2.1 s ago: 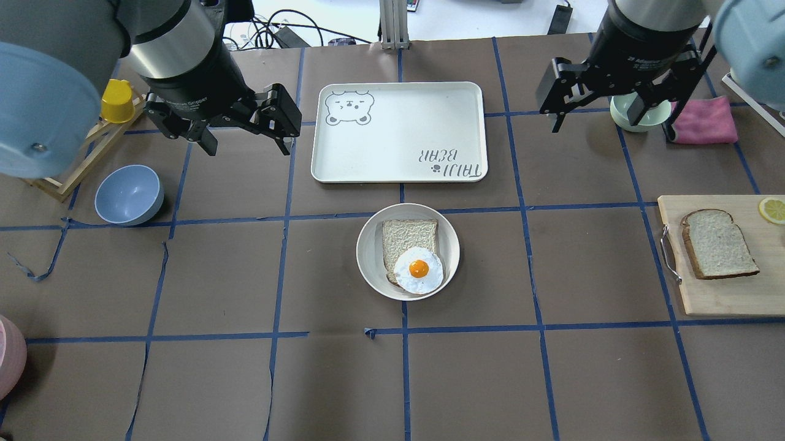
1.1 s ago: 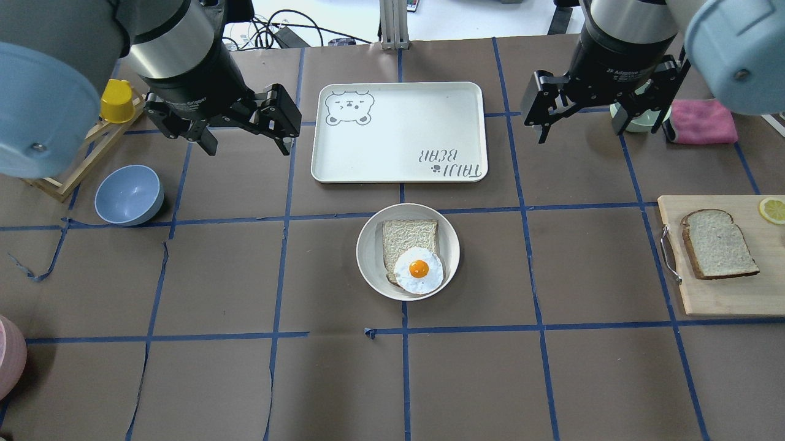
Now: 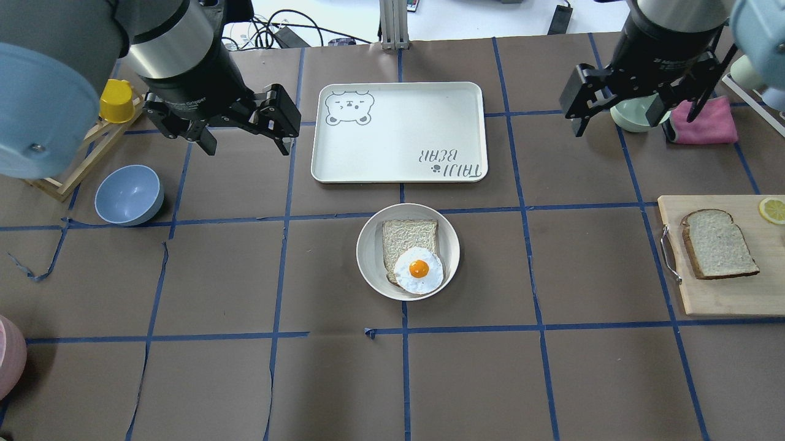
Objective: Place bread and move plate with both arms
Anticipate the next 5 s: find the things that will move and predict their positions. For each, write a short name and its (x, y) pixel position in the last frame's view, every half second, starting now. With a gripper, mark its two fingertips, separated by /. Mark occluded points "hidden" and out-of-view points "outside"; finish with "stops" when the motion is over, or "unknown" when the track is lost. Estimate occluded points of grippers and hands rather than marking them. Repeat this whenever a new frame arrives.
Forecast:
robot's right gripper: (590, 130)/(658, 122) (651, 140)/(711, 135) (697, 158)/(749, 156) (719, 205)/(762, 202) (716, 225)/(752, 222) (712, 231)/(745, 228) (707, 237)/(739, 234) (712, 242)/(737, 240) (725, 246)/(733, 245) (734, 245)/(740, 244) (746, 231)/(752, 230)

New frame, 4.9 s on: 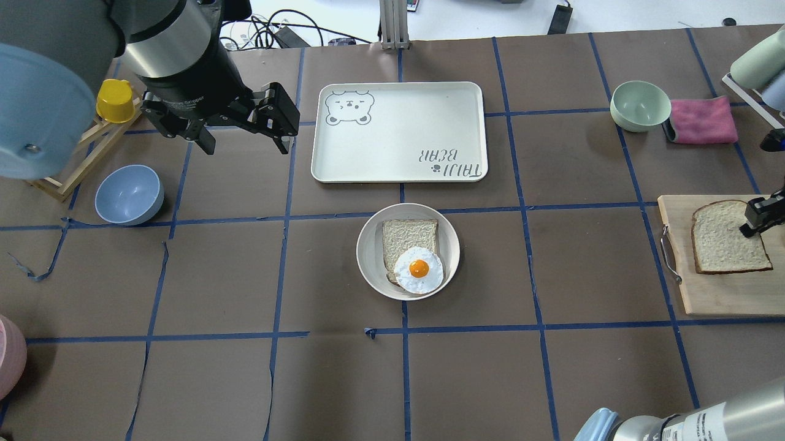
slice of bread with brown crust: (730, 238) (729, 232) (712, 218) (589, 199) (447, 205) (409, 237) (396, 250) (407, 245) (399, 250) stops
robot's right gripper: (744, 234)/(750, 233) (746, 223)/(752, 222) (727, 212)/(732, 210) (593, 191)/(599, 191) (456, 201)/(462, 202) (411, 239)/(417, 239) (406, 248)/(411, 247) (420, 239)/(424, 239) (419, 240)/(432, 238) (418, 224)/(451, 219) (479, 166)/(525, 158)

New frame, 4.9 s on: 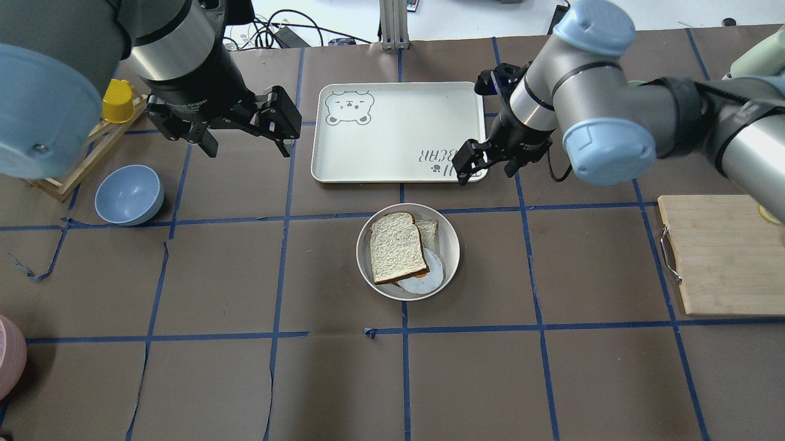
slice of bread with brown crust: (397, 249) (397, 249) (397, 249) (393, 248) (388, 248) (385, 245) (388, 237) (390, 215) (387, 171) (389, 136) (392, 132)
round white plate with bread and fried egg: (407, 251) (407, 251) (407, 251) (404, 250) (399, 248) (397, 245) (398, 240) (399, 218) (397, 173) (399, 136) (402, 134)
robot's left gripper: (219, 152)/(286, 151) (247, 182)/(306, 179) (296, 233)/(343, 223) (320, 260)/(359, 250) (333, 264)/(365, 253) (349, 261)/(353, 260) (348, 250)/(351, 249) (351, 229)/(353, 228) (348, 175)/(349, 174) (353, 143)/(355, 142) (355, 143)/(357, 141)
robot's right gripper: (461, 180)/(504, 173) (537, 118)/(595, 106) (573, 96)/(641, 86) (573, 102)/(641, 97) (569, 103)/(638, 98) (569, 103)/(637, 98) (569, 103)/(637, 98) (571, 105)/(639, 100) (581, 109)/(649, 106) stops

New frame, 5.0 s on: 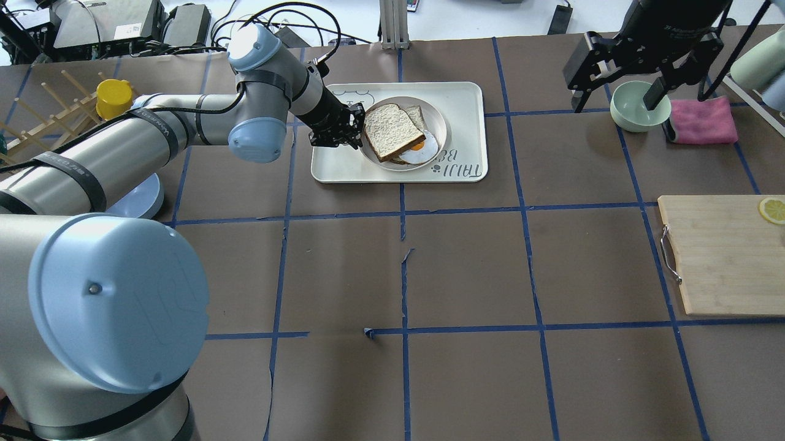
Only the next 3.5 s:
robot's left gripper: (355, 142)/(357, 141) (340, 131)/(366, 116) (305, 132)/(354, 109) (218, 152)/(285, 144) (196, 135)/(263, 136) (197, 126)/(264, 127) stops

